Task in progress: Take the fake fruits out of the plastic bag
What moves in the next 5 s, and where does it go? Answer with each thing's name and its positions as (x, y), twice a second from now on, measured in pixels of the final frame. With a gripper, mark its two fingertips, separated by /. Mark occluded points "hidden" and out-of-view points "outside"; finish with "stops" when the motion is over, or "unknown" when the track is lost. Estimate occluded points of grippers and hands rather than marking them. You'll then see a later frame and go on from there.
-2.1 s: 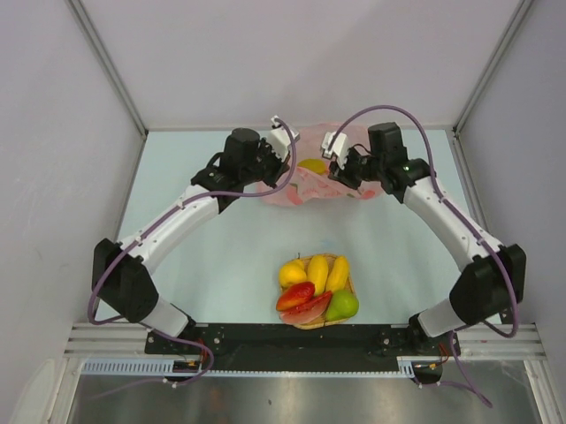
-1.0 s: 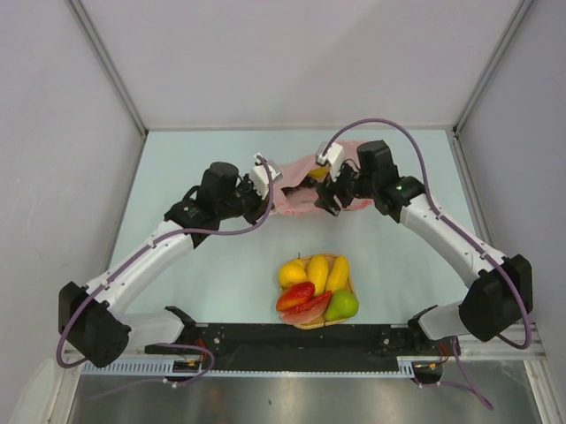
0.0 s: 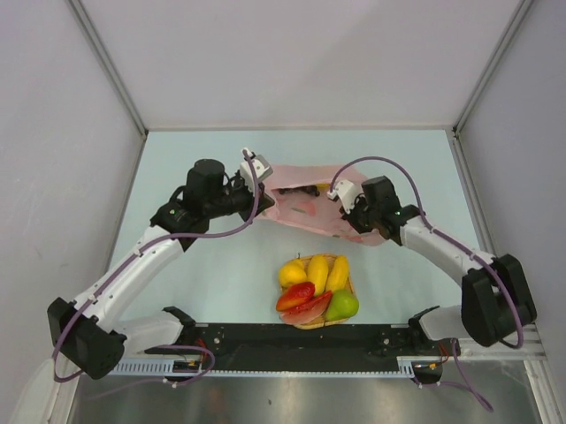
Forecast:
pink plastic bag: (322, 201) (323, 189) (319, 181) (312, 167) (315, 167) (327, 176) (326, 178) (314, 169) (311, 164) (327, 162) (348, 183)
yellow starfruit: (322, 183) (315, 174) (308, 171) (302, 165) (306, 165) (318, 168) (318, 169) (317, 166) (309, 161) (309, 161) (338, 182)
dark grape bunch: (299, 188) (296, 185) (296, 184) (297, 179) (297, 179) (297, 180) (298, 181) (299, 179) (299, 176) (300, 176) (319, 193)
robot's left gripper: (274, 201)/(274, 201) (279, 198)/(279, 198) (282, 206)/(282, 206) (282, 209)/(282, 209) (282, 209)/(282, 209) (282, 212)/(282, 212) (285, 212)/(285, 212) (288, 215)/(288, 215) (289, 213)/(289, 213) (295, 211)/(295, 211) (302, 194)/(302, 194)
robot's right gripper: (351, 224)/(351, 224) (326, 194)/(338, 181) (310, 190)/(326, 173) (299, 166)/(316, 154) (309, 166)/(314, 163) (336, 194)/(336, 194) (325, 191)/(343, 187) (305, 167)/(326, 170) (302, 163)/(308, 164) (333, 156)/(336, 156) (374, 211)/(382, 212)

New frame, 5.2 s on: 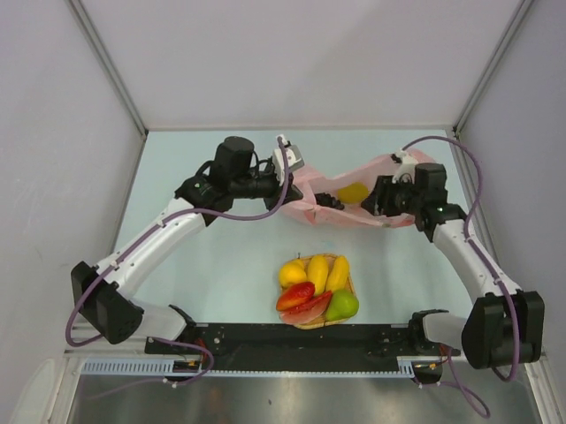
pink plastic bag: (356, 194) (353, 197) (354, 197) (354, 197) (352, 194) (348, 189) (343, 181) (349, 177) (353, 184) (350, 182) (348, 171)
yellow starfruit: (353, 193) (351, 195) (352, 192) (353, 190) (350, 189) (346, 186) (347, 179) (358, 176) (357, 197) (356, 199) (348, 237)
robot's left gripper: (303, 196)/(303, 196) (313, 206)/(313, 206) (306, 235)/(306, 235) (304, 235)/(304, 235) (311, 205)/(311, 205) (315, 203)/(315, 203) (314, 202)/(314, 202) (313, 205)/(313, 205) (308, 213)/(308, 213) (309, 209)/(309, 209) (303, 188)/(303, 188)
robot's right gripper: (361, 205)/(374, 204) (349, 195)/(371, 204) (339, 188)/(361, 196) (346, 183)/(368, 191) (339, 185)/(361, 192) (337, 179)/(359, 186) (338, 172)/(344, 172) (353, 163)/(359, 161) (350, 202)/(356, 198) (359, 177)/(364, 171) (339, 242)/(341, 233)

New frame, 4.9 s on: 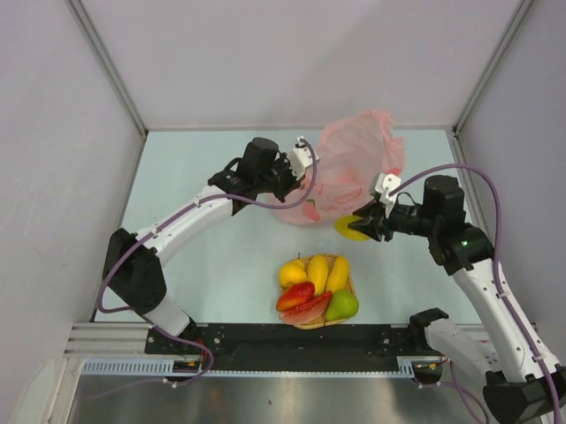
pink plastic bag: (347, 170) (353, 173) (354, 173) (354, 173) (354, 174) (355, 175) (355, 175) (349, 179) (344, 195) (339, 197) (337, 194)
yellow starfruit: (353, 228) (330, 266) (329, 275) (330, 278) (331, 280) stops
dark grape bunch: hidden (322, 193) (321, 193) (321, 193) (322, 194) (323, 195) (323, 195) (322, 197) (334, 199) (336, 199) (334, 192)
robot's left gripper: (301, 186)/(301, 186) (300, 198)/(300, 198) (296, 200)/(296, 200) (296, 200)/(296, 200) (296, 202)/(296, 202) (297, 203)/(297, 203) (297, 203)/(297, 203) (294, 207)/(294, 207) (286, 225)/(286, 225) (284, 231)/(284, 231) (287, 224)/(287, 224)
robot's right gripper: (349, 223)/(352, 215) (319, 264)/(321, 256) (321, 268)/(323, 261) (321, 271)/(323, 265) (321, 275)/(324, 268) (318, 277)/(327, 259) (316, 224)/(333, 194) (348, 182)/(350, 182) (346, 219)/(352, 215) (324, 206)/(337, 196) (327, 198)/(335, 191)

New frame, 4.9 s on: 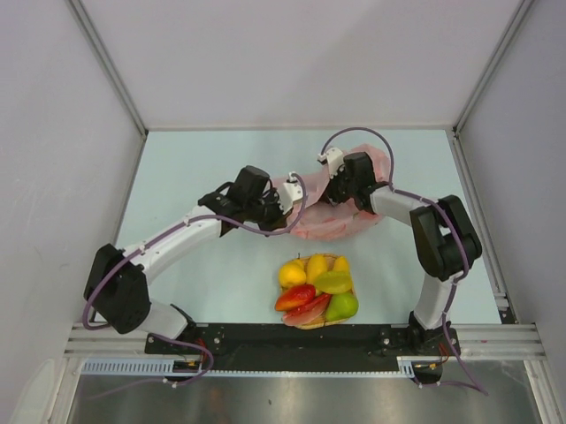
pink plastic bag: (336, 195) (340, 192) (342, 186) (333, 168) (334, 170) (336, 172) (337, 174) (337, 178) (336, 182) stops
dark grape bunch: (333, 194) (337, 185) (339, 178) (329, 189) (325, 221) (316, 236) (307, 249) (307, 260) (309, 270) (315, 281) (318, 287)
robot's left gripper: (286, 225)/(286, 225) (290, 220)/(290, 220) (304, 193)/(304, 193) (288, 163)/(288, 163) (289, 167)/(289, 167) (292, 172)/(292, 172) (286, 184)/(286, 184) (279, 190)/(279, 190) (275, 201)/(275, 201) stops
robot's right gripper: (326, 195)/(337, 187) (328, 199)/(328, 199) (333, 171)/(333, 171) (328, 184)/(328, 184) (322, 219)/(322, 219) (316, 223)/(316, 223) (305, 246)/(305, 246) (307, 262)/(307, 262) (318, 277)/(318, 277) (322, 287)/(322, 287) (329, 299)/(326, 290)

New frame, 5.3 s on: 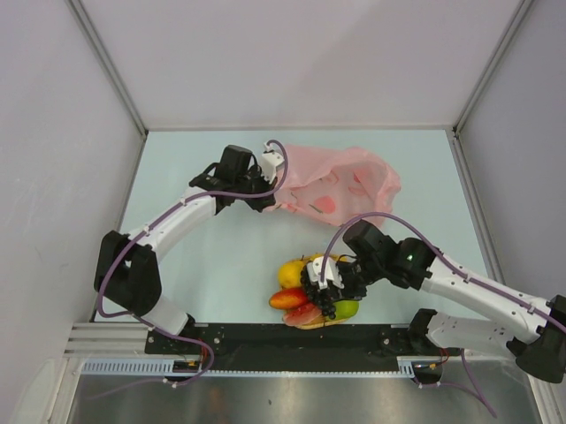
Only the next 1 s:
pink plastic bag: (335, 185) (334, 183) (321, 191)
robot's left gripper: (275, 202)/(275, 202) (265, 178)/(285, 197) (196, 141)/(231, 155)
robot's right gripper: (331, 301)/(328, 291) (339, 236)/(354, 216) (393, 181)/(420, 180)

